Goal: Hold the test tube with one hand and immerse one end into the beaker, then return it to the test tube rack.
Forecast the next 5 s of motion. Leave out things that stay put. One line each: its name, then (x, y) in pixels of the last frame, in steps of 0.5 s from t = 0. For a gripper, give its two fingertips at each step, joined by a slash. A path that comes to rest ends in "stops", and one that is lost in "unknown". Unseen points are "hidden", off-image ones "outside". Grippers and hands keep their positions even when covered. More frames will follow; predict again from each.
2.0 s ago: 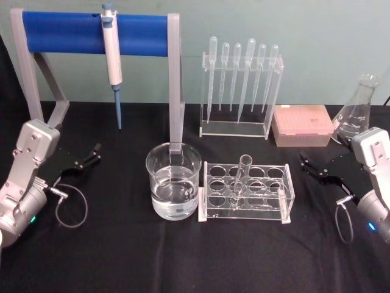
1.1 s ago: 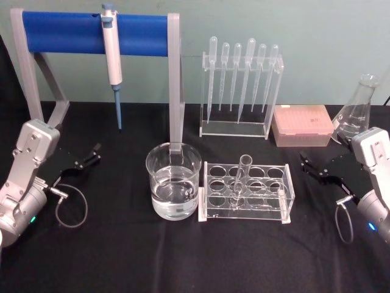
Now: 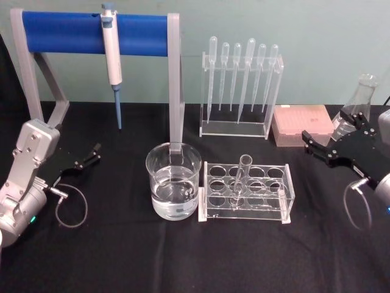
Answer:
glass test tube: (240, 181) (240, 181) (240, 181) (240, 181) (240, 181) (240, 181) (240, 181) (241, 181) (241, 177) (243, 156) (249, 132)
robot's right gripper: (305, 137)/(341, 115) (297, 173)/(326, 143) (273, 212)/(290, 174) (251, 204)/(267, 167) (233, 196)/(249, 159) (230, 195)/(245, 157) (232, 188)/(242, 162) (237, 179)/(241, 170) (238, 176)/(242, 166) (237, 150)/(240, 141) (246, 122)/(250, 113)

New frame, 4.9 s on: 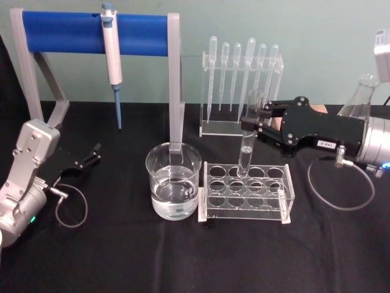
glass test tube: (249, 134) (252, 127) stops
robot's right gripper: (244, 126)/(248, 117) (250, 114)/(254, 106) stops

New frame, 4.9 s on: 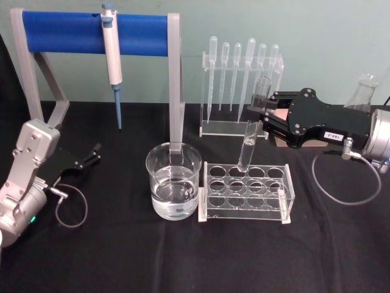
glass test tube: (253, 125) (253, 125) (253, 125) (250, 122) (232, 114) (197, 112) (189, 131) (182, 150) (180, 164) (183, 167) (183, 166)
robot's right gripper: (250, 115)/(254, 106) (250, 115)/(254, 106) (250, 115)/(254, 106) (250, 115)/(254, 106) (229, 103)/(233, 93) (188, 103)/(191, 93) (176, 129)/(179, 119) (172, 146)/(175, 137) (173, 158)/(176, 149) (177, 162)/(180, 153) (177, 161)/(180, 152)

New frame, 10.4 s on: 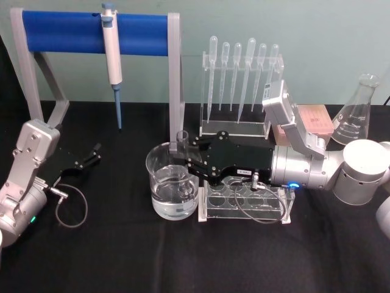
glass test tube: (183, 166) (182, 155) (180, 144) (186, 119) (214, 109) (247, 127) (255, 144) (253, 156) (248, 169) (246, 175) (246, 179)
robot's right gripper: (177, 160)/(180, 151) (177, 160)/(180, 151) (175, 143)/(178, 134) (177, 107)/(180, 97) (214, 98)/(218, 87) (251, 128)/(254, 117) (256, 142)/(259, 131) (251, 151)/(255, 141) (246, 164)/(249, 154) (244, 173)/(248, 163) (242, 176)/(249, 158)

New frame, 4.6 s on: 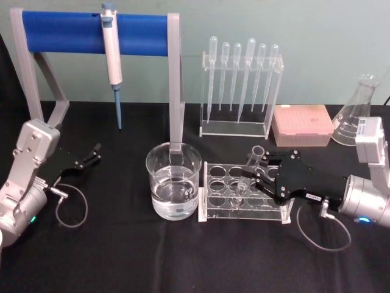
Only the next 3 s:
robot's right gripper: (245, 173)/(248, 163) (241, 178)/(249, 156) (255, 138)/(281, 102) (299, 133)/(338, 116) (296, 143)/(334, 130) stops

